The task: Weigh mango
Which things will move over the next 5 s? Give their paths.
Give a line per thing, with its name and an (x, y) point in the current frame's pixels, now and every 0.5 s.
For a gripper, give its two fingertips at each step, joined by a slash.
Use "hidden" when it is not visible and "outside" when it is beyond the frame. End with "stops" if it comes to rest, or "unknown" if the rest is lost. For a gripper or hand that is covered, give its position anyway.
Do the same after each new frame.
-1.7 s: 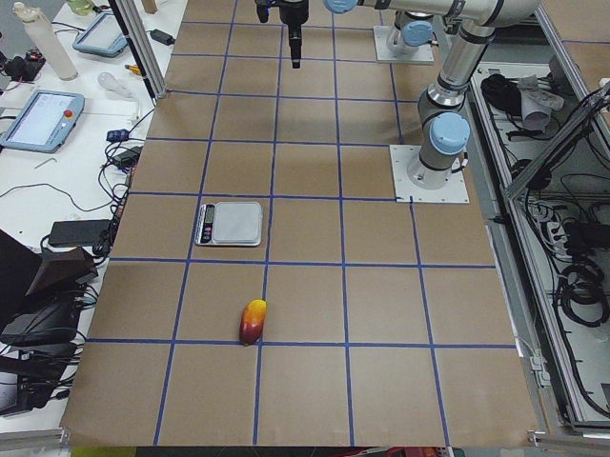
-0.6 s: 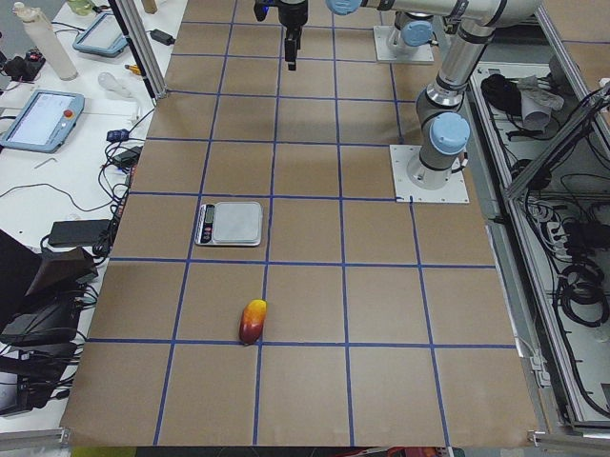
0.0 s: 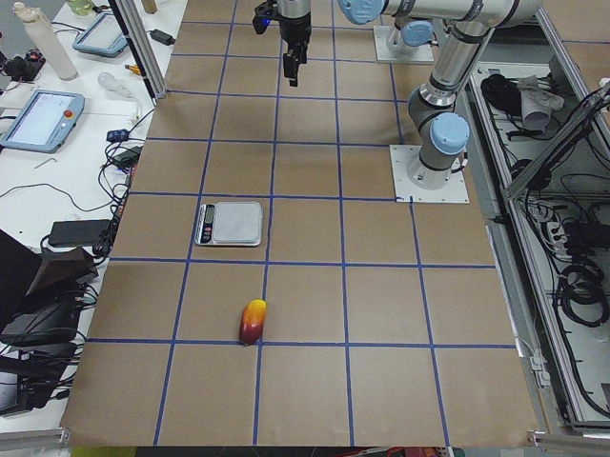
robot's left gripper: (294, 87)/(303, 66) (298, 125)/(311, 100) (294, 190)/(314, 165) (261, 257)/(291, 240) (238, 294)/(270, 283) (229, 310)/(262, 307) (233, 317)/(264, 319) (237, 320)/(267, 323) (240, 323)/(269, 325) (241, 323)/(268, 325) (244, 324)/(263, 325)

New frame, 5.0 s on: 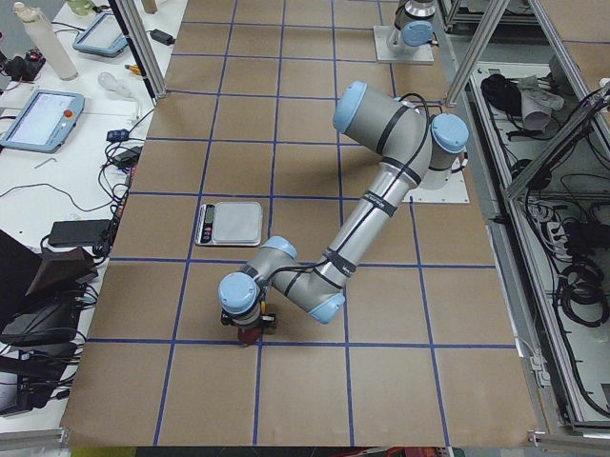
red and yellow mango: (252, 321) (241, 292) (232, 263) (230, 237) (230, 220) stops
robot's left gripper: (244, 323)/(263, 325) (234, 308)/(254, 310) (225, 266)/(244, 268) (221, 235)/(240, 235) (225, 224)/(242, 223) (226, 223)/(243, 223) (221, 221)/(247, 221) (224, 207)/(252, 206) (246, 175)/(275, 171) (274, 142)/(304, 132) (289, 127)/(316, 111)

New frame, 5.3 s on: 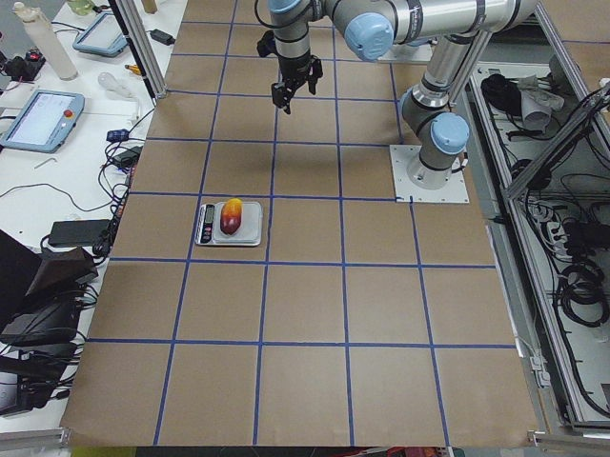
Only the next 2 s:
robot's left gripper: (289, 113)/(312, 95) (289, 89)/(304, 70) (295, 74)/(302, 55) (293, 67)/(294, 47) (289, 65)/(289, 45)

